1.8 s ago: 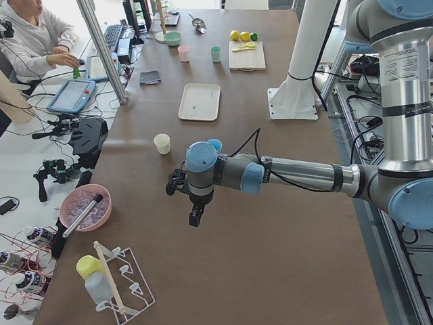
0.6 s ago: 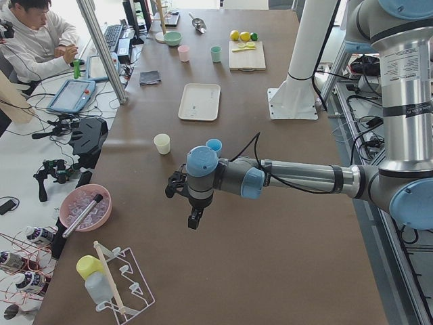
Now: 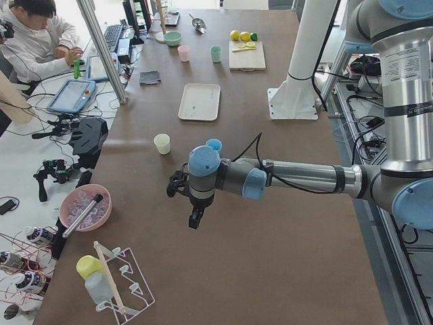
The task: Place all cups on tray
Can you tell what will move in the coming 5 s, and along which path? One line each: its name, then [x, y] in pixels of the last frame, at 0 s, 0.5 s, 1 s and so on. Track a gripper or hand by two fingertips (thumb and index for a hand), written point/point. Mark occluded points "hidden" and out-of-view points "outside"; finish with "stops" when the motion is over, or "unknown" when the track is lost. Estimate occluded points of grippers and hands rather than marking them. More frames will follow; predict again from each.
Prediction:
hand on the left: [76, 49]/[83, 52] [49, 30]/[55, 30] [30, 17]/[36, 15] stops
robot's left gripper: [196, 225]/[205, 204] [196, 225]/[205, 203] [196, 226]/[205, 204] [197, 227]/[206, 205] [197, 226]/[206, 205] [198, 219]/[206, 198] [200, 216]/[208, 195] [201, 218]/[209, 196] [201, 218]/[208, 196] stops
robot's right gripper: [221, 8]/[221, 3] [221, 8]/[221, 3] [221, 8]/[221, 3] [221, 9]/[221, 3] [221, 9]/[221, 4] [220, 17]/[218, 14] [215, 31]/[212, 29] [214, 43]/[211, 40] [215, 50]/[212, 47] [216, 52]/[215, 51] [211, 55]/[211, 55]

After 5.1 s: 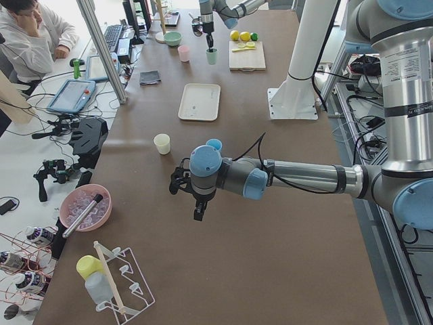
green cup: [212, 56] [212, 66] [212, 76] [212, 85] [212, 85] hidden hidden hidden hidden hidden hidden
blue cup: [214, 149] [214, 149] [214, 149] [214, 149] [214, 149] [212, 140] [208, 121] [204, 103] [206, 103] [208, 103] [210, 104]
robot's left gripper: [199, 215]/[205, 193] [196, 206]/[201, 184] [197, 190]/[201, 170] [204, 171]/[207, 154] [209, 161]/[211, 147] [210, 158]/[211, 152] [207, 136]/[207, 136] [204, 108]/[204, 108] [208, 107]/[208, 107] [206, 107]/[206, 103] [178, 118]/[183, 106]
robot's right gripper: [210, 57]/[210, 57] [210, 73]/[210, 73] [212, 79]/[212, 79] [209, 75]/[209, 72] [205, 61]/[206, 58] [205, 59]/[207, 56] [199, 53]/[201, 49] [191, 43]/[193, 38] [187, 46]/[189, 41] [186, 50]/[188, 45] [188, 53]/[189, 52]

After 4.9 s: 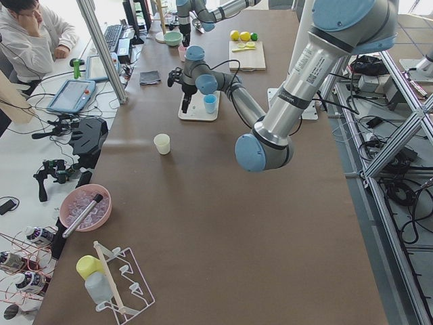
pink cup: [184, 53] [184, 61] [188, 71] [195, 81] hidden hidden hidden hidden [194, 86] stops
cream cup: [162, 144] [162, 144] [162, 144] [162, 144] [172, 129] [183, 112] [191, 102] [195, 103] hidden hidden hidden
robot's left gripper: [184, 114]/[188, 102] [157, 139]/[164, 126] [153, 152]/[159, 139] [159, 155]/[163, 145] [161, 135]/[161, 135] [180, 111]/[180, 110] [193, 106]/[194, 104] [177, 121]/[182, 108] [175, 155]/[183, 140] [171, 188]/[183, 171] [181, 201]/[192, 184]
robot's right gripper: [188, 53]/[189, 51] [187, 57]/[187, 57] [191, 71]/[191, 71] [198, 80]/[198, 80] [197, 82]/[198, 81] [191, 75]/[194, 70] [192, 62]/[194, 57] [195, 49]/[197, 44] [202, 31]/[203, 27] [211, 21]/[210, 16] [212, 19]/[211, 15]

